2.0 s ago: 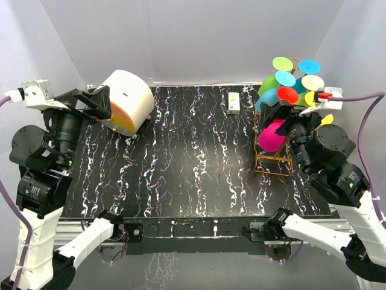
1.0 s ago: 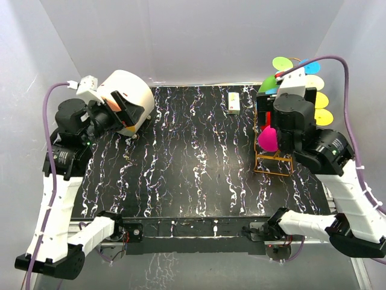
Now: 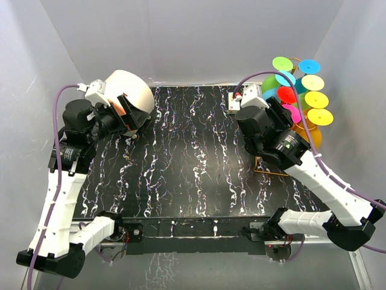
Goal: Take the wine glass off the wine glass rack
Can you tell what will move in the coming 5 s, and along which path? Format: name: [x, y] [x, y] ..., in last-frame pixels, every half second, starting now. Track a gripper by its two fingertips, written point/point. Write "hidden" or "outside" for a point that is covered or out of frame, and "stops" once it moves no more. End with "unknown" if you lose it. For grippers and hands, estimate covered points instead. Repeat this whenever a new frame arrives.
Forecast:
magenta wine glass: [277, 131] [277, 131] [276, 129] [273, 126] [271, 125] [269, 123] [255, 116] [202, 112] [181, 115] [175, 116] [153, 133]
robot's left gripper: [129, 118]/[147, 113] [129, 118]/[147, 114] [128, 118]/[147, 114] [128, 119]/[147, 115] [128, 119]/[147, 115] [128, 120]/[147, 116] [131, 120]/[149, 116] [156, 122]/[162, 115] [163, 119]/[164, 117] [160, 120]/[160, 120] [122, 146]/[122, 146]
robot's right gripper: [277, 116]/[287, 111] [279, 116]/[286, 112] [282, 113]/[286, 111] [284, 112]/[284, 112] [281, 112]/[281, 112] [280, 109]/[280, 109] [276, 103]/[276, 103] [235, 102]/[235, 102] [214, 103]/[214, 103] [205, 109]/[222, 105] [231, 105]/[253, 101]

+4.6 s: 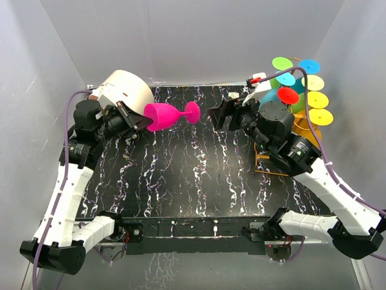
magenta wine glass: [169, 115] [148, 138] [130, 157] stops
red wine glass: [276, 112] [276, 112] [276, 112] [276, 112] [276, 112] [276, 112] [276, 112] [274, 110] [271, 109] [266, 108] [264, 107]
robot's left gripper: [151, 119]/[151, 119] [119, 151]/[119, 151] [117, 154]/[118, 154] [105, 149]/[127, 143] [127, 128]/[145, 123] [139, 124]/[153, 120] [138, 125]/[153, 121] [138, 126]/[153, 123] [139, 127]/[153, 124] [139, 129]/[153, 125] [141, 130]/[154, 125]
robot's right gripper: [210, 109]/[229, 104] [234, 103]/[257, 99] [238, 107]/[262, 101] [250, 104]/[271, 99] [269, 98]/[284, 94] [274, 96]/[284, 93] [278, 95]/[282, 93] [281, 92]/[281, 92] [278, 91]/[278, 91] [274, 91]/[274, 91] [275, 90]/[275, 90]

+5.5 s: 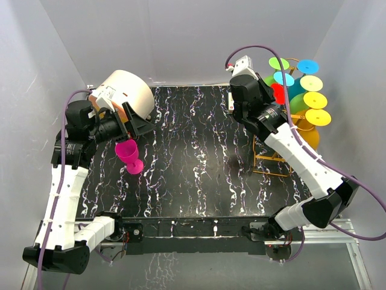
red wine glass: [262, 106] [226, 102] [181, 110] [181, 118] [181, 128] [171, 156] [161, 157] [157, 156] stops
robot's left gripper: [141, 131]/[154, 126] [155, 127]/[160, 122] [159, 120]/[157, 118] [157, 115]/[157, 115] [167, 129]/[167, 129] [159, 148]/[159, 148] [146, 152]/[146, 152] [144, 151]/[148, 151] [137, 130]/[154, 130] [143, 129]/[162, 131] [143, 126]/[163, 128]
robot's right gripper: [271, 90]/[271, 90] [248, 81]/[248, 81] [214, 93]/[214, 93] [205, 101]/[207, 101] [229, 94]/[249, 91] [253, 87]/[276, 85] [254, 88]/[278, 85] [255, 88]/[276, 86] [259, 90]/[276, 86] [273, 81]/[287, 77] [272, 78]/[284, 74]

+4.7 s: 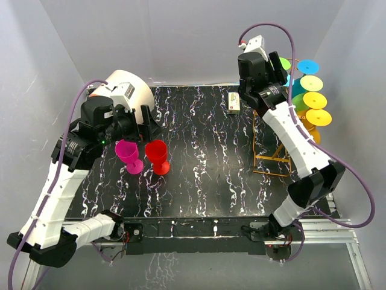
light blue wine glass: [271, 98] [271, 98] [271, 98] [267, 96] [266, 93] [263, 92] [260, 90] [251, 84] [215, 83] [182, 102] [184, 110]
robot's left gripper: [143, 127]/[163, 128] [143, 126]/[163, 128] [142, 126]/[162, 128] [142, 126]/[162, 128] [142, 127]/[162, 129] [143, 127]/[163, 129] [143, 127]/[163, 129] [145, 128]/[164, 130] [154, 124]/[168, 122] [161, 117]/[169, 112] [170, 116]/[170, 116]
robot's right gripper: [271, 78]/[284, 73] [272, 77]/[282, 73] [276, 76]/[281, 74] [278, 74]/[280, 74] [279, 73]/[279, 73] [276, 73]/[276, 73] [273, 71]/[273, 71] [269, 68]/[269, 68] [244, 66]/[244, 66] [212, 84]/[212, 84] [213, 88]/[219, 87]

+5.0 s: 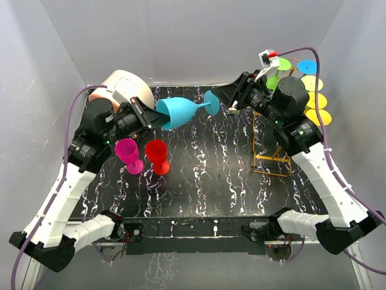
light blue wine glass: [184, 111] [211, 140] [189, 152] [184, 155] stops
robot's left gripper: [171, 116]/[171, 116] [197, 139]/[197, 139] [178, 148]/[178, 148] [174, 150]/[174, 150] [172, 151]/[177, 152] [169, 133]/[182, 135] [159, 129]/[179, 135] [158, 125]/[178, 134] stops
robot's right gripper: [214, 88]/[221, 87] [256, 80]/[276, 78] [266, 80]/[288, 78] [267, 81]/[290, 79] [266, 82]/[288, 80] [260, 76]/[278, 74] [258, 70]/[276, 66] [260, 68]/[275, 62] [266, 67]/[279, 61] [269, 63]/[280, 59] [273, 61]/[280, 58]

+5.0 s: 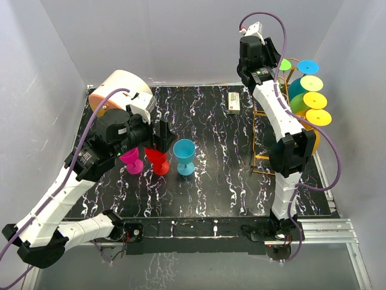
green wine glass: [272, 83] [270, 82] [266, 79] [261, 76] [247, 73] [222, 74] [199, 95] [204, 107] [214, 122] [224, 153] [220, 160]
robot's left gripper: [155, 124]/[176, 134] [155, 124]/[176, 134] [155, 124]/[176, 134] [156, 126]/[177, 135] [157, 127]/[178, 136] [158, 121]/[177, 125] [162, 114]/[174, 112] [189, 115]/[190, 115] [199, 124]/[199, 124] [219, 157]/[220, 157] [208, 156]/[208, 156]
robot's right gripper: [273, 61]/[279, 58] [274, 60]/[276, 59] [275, 58]/[276, 58] [274, 55]/[274, 55] [268, 50]/[268, 50] [252, 48]/[252, 48] [227, 76]/[227, 76] [231, 87]/[231, 87] [250, 92]/[268, 90] [297, 93]/[321, 94] [306, 97]/[331, 99]

